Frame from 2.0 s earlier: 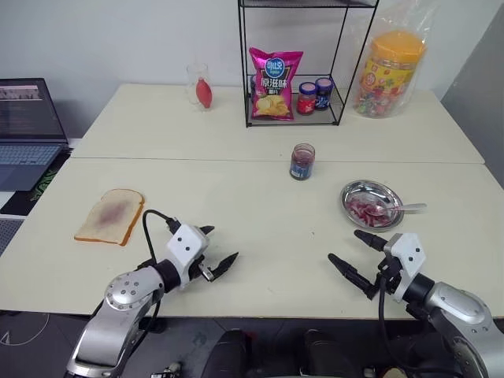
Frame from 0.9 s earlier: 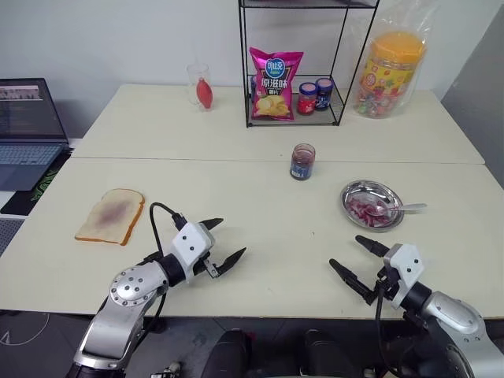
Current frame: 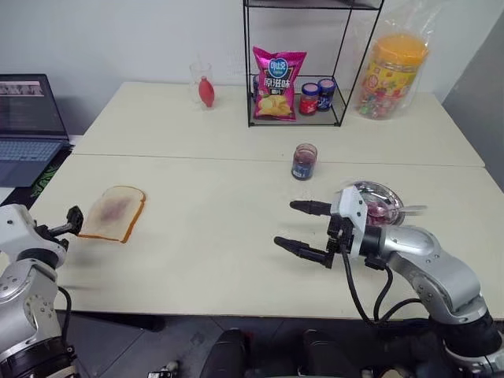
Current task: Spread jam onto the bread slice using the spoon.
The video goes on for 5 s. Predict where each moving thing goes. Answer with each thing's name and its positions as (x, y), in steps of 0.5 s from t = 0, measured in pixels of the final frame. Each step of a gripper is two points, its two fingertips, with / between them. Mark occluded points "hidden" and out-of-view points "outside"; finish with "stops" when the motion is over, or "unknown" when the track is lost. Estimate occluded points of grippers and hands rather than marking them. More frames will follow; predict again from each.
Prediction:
bread slice: (113, 215) (113, 215) (113, 214) (115, 214) (117, 212) (150, 203) (244, 224) (278, 235) (281, 237) (285, 239) (278, 238)
metal spoon: (394, 209) (394, 209) (394, 209) hidden hidden hidden (394, 209) (394, 209) (397, 213) (402, 217) (395, 209)
left gripper: (76, 209)/(72, 225) (94, 224)/(92, 235) (103, 220)/(98, 235) (102, 222)/(104, 235) (105, 222)/(107, 233) (138, 207)/(138, 217) (232, 223)/(230, 231) (265, 232)/(261, 239) (256, 209)/(265, 226) (245, 178)/(269, 210) (287, 190)/(297, 233)
right gripper: (274, 239)/(290, 204) (273, 258)/(280, 217) (280, 258)/(286, 216) (277, 250)/(281, 204) (276, 248)/(280, 200) (280, 247)/(284, 201) (324, 272)/(326, 228) (324, 272)/(327, 226) (328, 246)/(340, 208) (332, 214)/(357, 183) (421, 201)/(452, 208)

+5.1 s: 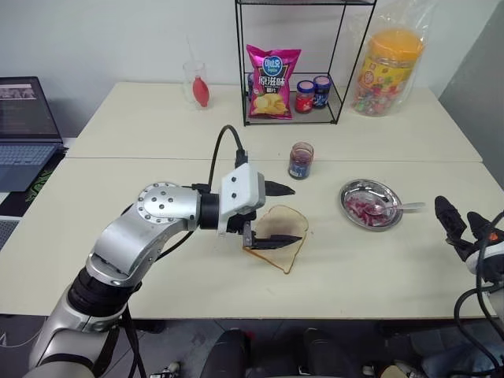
metal spoon: (394, 208) (394, 208) (393, 207) (392, 207) (387, 204) (375, 183) (342, 153) (305, 132) (301, 142) (298, 147) (299, 143)
left gripper: (295, 192)/(302, 238) (304, 194)/(311, 239) (310, 190)/(319, 236) (311, 188)/(320, 233) (306, 189)/(317, 232) (267, 181)/(285, 215) (244, 169)/(268, 198) (244, 161)/(269, 189) (243, 161)/(269, 189) (237, 164)/(263, 190) (235, 164)/(261, 190)
right gripper: (439, 198)/(471, 213) (421, 196)/(425, 208) (414, 194)/(417, 204) (410, 194)/(412, 204) (405, 191)/(407, 199) (389, 166)/(391, 174) (349, 132)/(352, 140) (308, 109)/(311, 117) (299, 121)/(302, 128) (298, 127)/(301, 133) (305, 123)/(307, 130)

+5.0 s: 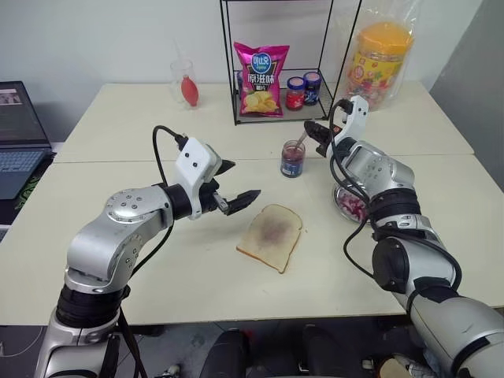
metal spoon: (299, 143) (300, 139) (301, 136) (304, 135) (306, 132) (305, 126) (294, 147) (276, 187) (266, 208) (268, 214) (279, 206)
left gripper: (235, 164)/(261, 190) (235, 161)/(261, 187) (233, 159)/(259, 185) (234, 158)/(260, 185) (236, 156)/(262, 183) (236, 155)/(261, 181) (227, 179)/(250, 209) (214, 220)/(233, 254) (211, 238)/(228, 274) (214, 236)/(230, 271) (219, 232)/(235, 267)
right gripper: (305, 123)/(307, 130) (310, 120)/(312, 127) (315, 116)/(317, 123) (320, 114)/(322, 121) (324, 113)/(325, 120) (325, 106)/(327, 114) (311, 124)/(314, 133) (287, 163)/(289, 170) (269, 186)/(272, 192) (267, 196)/(270, 201) (275, 188)/(278, 193)

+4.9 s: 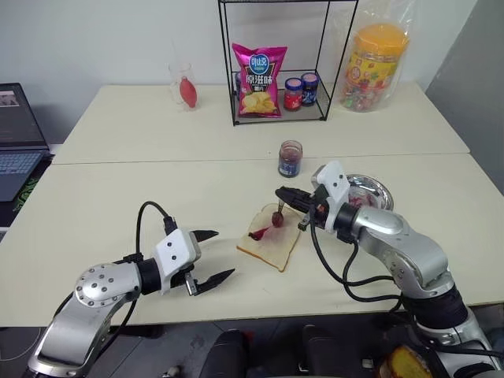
metal spoon: (280, 207) (272, 202) (265, 218) (265, 221) (266, 224) (289, 211) (295, 203) (295, 203) (295, 203) (264, 217) (282, 223)
right gripper: (276, 191)/(278, 195) (274, 179)/(277, 185) (269, 196)/(272, 202) (272, 199)/(275, 205) (275, 202)/(277, 208) (300, 191)/(302, 197) (306, 180)/(308, 186) (305, 180)/(307, 186) (304, 180)/(306, 187) (269, 195)/(272, 200) (291, 202)/(293, 208)

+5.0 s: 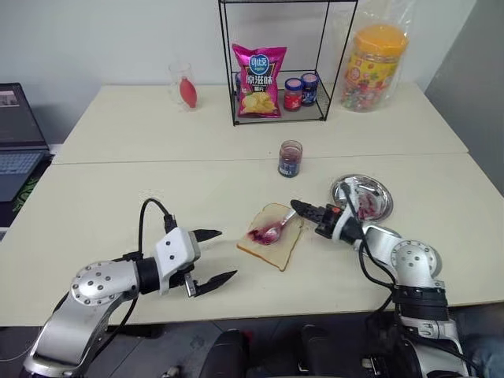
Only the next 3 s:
metal spoon: (282, 223) (318, 192) (395, 176) (391, 191) (388, 201) (386, 199) (384, 198)
left gripper: (222, 232)/(238, 270) (235, 215)/(250, 255) (298, 185)/(310, 228) (324, 187)/(334, 230) (336, 183)/(347, 226) (304, 170)/(319, 211) (258, 163)/(275, 198)
right gripper: (291, 202)/(293, 208) (328, 172)/(331, 179) (413, 158)/(413, 166) (406, 175)/(408, 183) (396, 187)/(398, 195) (400, 173)/(421, 176) (396, 170)/(429, 164)

